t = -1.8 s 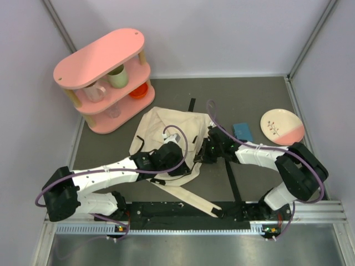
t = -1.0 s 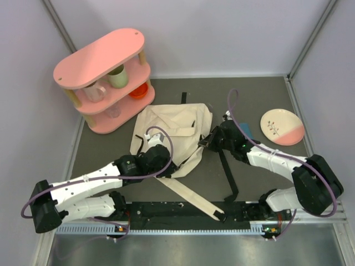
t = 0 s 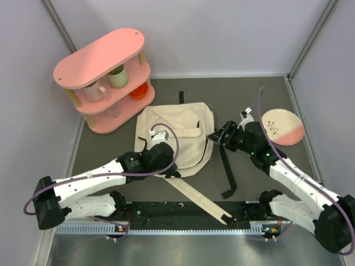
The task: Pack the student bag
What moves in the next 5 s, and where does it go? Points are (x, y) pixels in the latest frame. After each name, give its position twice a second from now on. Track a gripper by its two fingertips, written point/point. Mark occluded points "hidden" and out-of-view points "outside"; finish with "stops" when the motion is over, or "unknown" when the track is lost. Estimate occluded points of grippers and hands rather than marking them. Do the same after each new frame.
cream canvas backpack: (175, 139) (175, 139) (175, 139) (175, 139) (177, 137) (179, 137) (179, 137) (180, 137) (180, 137) (180, 138) (186, 139)
robot's left gripper: (176, 167)/(176, 167) (179, 165)/(179, 165) (178, 164)/(178, 164) (178, 164)/(178, 164) (178, 163)/(178, 163) (178, 160)/(178, 160) (166, 166)/(166, 166) (168, 167)/(168, 167) (171, 166)/(171, 166) (171, 166)/(171, 166) (162, 161)/(162, 161)
robot's right gripper: (208, 136)/(217, 141) (207, 157)/(215, 161) (201, 159)/(208, 166) (191, 159)/(197, 164) (201, 151)/(201, 151) (207, 149)/(207, 149) (212, 150)/(212, 150) (213, 147)/(222, 153) (193, 167)/(201, 174) (188, 164)/(188, 164) (203, 164)/(203, 164)

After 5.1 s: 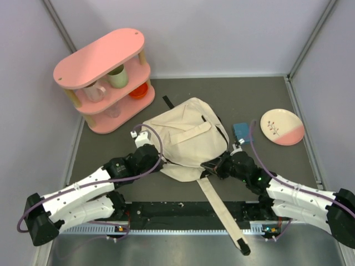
cream canvas backpack: (186, 140) (186, 141) (186, 141) (186, 141) (186, 141) (187, 141) (189, 141) (188, 141) (185, 142) (185, 142) (182, 146)
robot's left gripper: (162, 162)/(162, 162) (162, 170)/(162, 170) (165, 167)/(165, 167) (163, 170)/(163, 170) (164, 169)/(164, 169) (163, 169)/(163, 169) (165, 167)/(165, 167) (159, 159)/(159, 159) (130, 140)/(148, 134) (143, 137)/(162, 133) (162, 127)/(179, 125)
robot's right gripper: (203, 164)/(203, 164) (198, 160)/(207, 169) (178, 170)/(186, 180) (175, 171)/(177, 173) (177, 170)/(179, 173) (180, 173)/(180, 173) (190, 176)/(190, 176) (186, 176)/(186, 176) (156, 172)/(168, 172) (210, 130)/(225, 135) (210, 159)/(214, 160)

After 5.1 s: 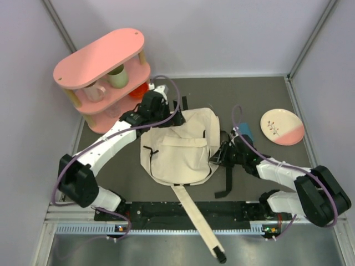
robot's left gripper: (167, 123)/(184, 121) (195, 127)/(210, 130) (198, 130)/(209, 132) (200, 133)/(204, 134) (201, 134)/(201, 134) (199, 133)/(199, 133) (199, 134)/(199, 134) (198, 134)/(198, 134) (185, 135)/(185, 135) (162, 135)/(162, 135) (151, 140)/(160, 138)
robot's right gripper: (209, 160)/(213, 161) (218, 154)/(224, 157) (223, 156)/(231, 160) (224, 157)/(231, 162) (223, 157)/(231, 162) (209, 144)/(214, 148) (203, 138)/(207, 141) (205, 140)/(205, 140) (207, 140)/(207, 140) (208, 141)/(208, 141) (208, 140)/(210, 142)

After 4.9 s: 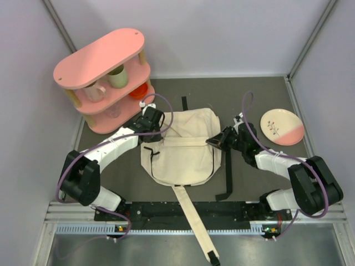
blue wallet: hidden hidden (243, 134) (243, 134) (243, 134) (242, 133) (235, 131) (231, 131) (228, 131) (233, 125) (224, 125)
robot's left gripper: (156, 138)/(158, 138) (140, 141)/(158, 138) (136, 141)/(155, 137) (144, 137)/(162, 137) (150, 140)/(167, 140) (151, 140)/(168, 140) (152, 141)/(169, 141) (152, 141)/(170, 141) (152, 141)/(170, 141) (152, 141)/(170, 141) (162, 131)/(177, 131)
robot's right gripper: (208, 141)/(208, 141) (218, 129)/(229, 137) (231, 132)/(242, 140) (236, 121)/(249, 131) (245, 130)/(257, 141) (241, 129)/(251, 136) (232, 131)/(241, 135) (230, 131)/(238, 134) (232, 134)/(233, 135) (236, 131)/(237, 131) (231, 123)/(232, 123)

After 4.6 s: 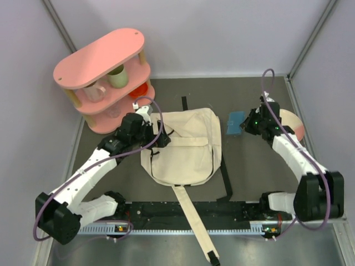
blue wallet: (235, 123) (219, 126) (203, 129) (193, 131) (189, 130) (188, 128) (191, 130) (200, 136) (222, 139) (225, 142) (224, 143)
robot's left gripper: (153, 140)/(170, 140) (170, 126)/(183, 126) (183, 127)/(192, 125) (192, 126)/(193, 126) (183, 123)/(183, 123) (186, 123)/(187, 123) (189, 125)/(189, 125) (176, 124)/(188, 124) (175, 130)/(189, 130) (175, 135)/(190, 134) (177, 135)/(189, 134)
robot's right gripper: (240, 126)/(241, 126) (219, 129)/(220, 129) (204, 133)/(204, 133) (200, 133)/(203, 134) (200, 141)/(207, 145) (193, 137)/(197, 140) (192, 133)/(192, 133) (201, 138)/(201, 138) (223, 143)/(224, 143) (225, 145)/(225, 145) (224, 146)/(225, 146)

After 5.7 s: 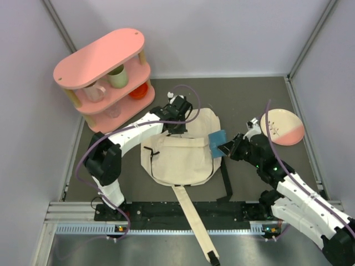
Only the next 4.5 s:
cream canvas backpack: (181, 146) (181, 146) (181, 146) (181, 146) (181, 145) (182, 145) (185, 144) stops
blue wallet: (218, 144) (201, 144) (190, 148) (185, 145) (189, 140) (192, 135) (193, 131) (194, 127) (192, 128) (191, 128)
robot's left gripper: (181, 132)/(181, 132) (180, 126)/(180, 126) (180, 125)/(180, 125) (179, 125)/(179, 125) (180, 125)/(180, 125) (181, 124)/(181, 124) (181, 124)/(181, 124) (192, 127)/(192, 127) (184, 122)/(184, 122) (179, 121)/(179, 121)
robot's right gripper: (219, 147)/(219, 147) (202, 145)/(202, 145) (190, 150)/(190, 151) (185, 147)/(185, 147) (189, 138)/(189, 138) (190, 134)/(190, 134) (189, 125)/(189, 125) (199, 121)/(199, 122) (187, 123)/(193, 128) (194, 132)/(194, 132)

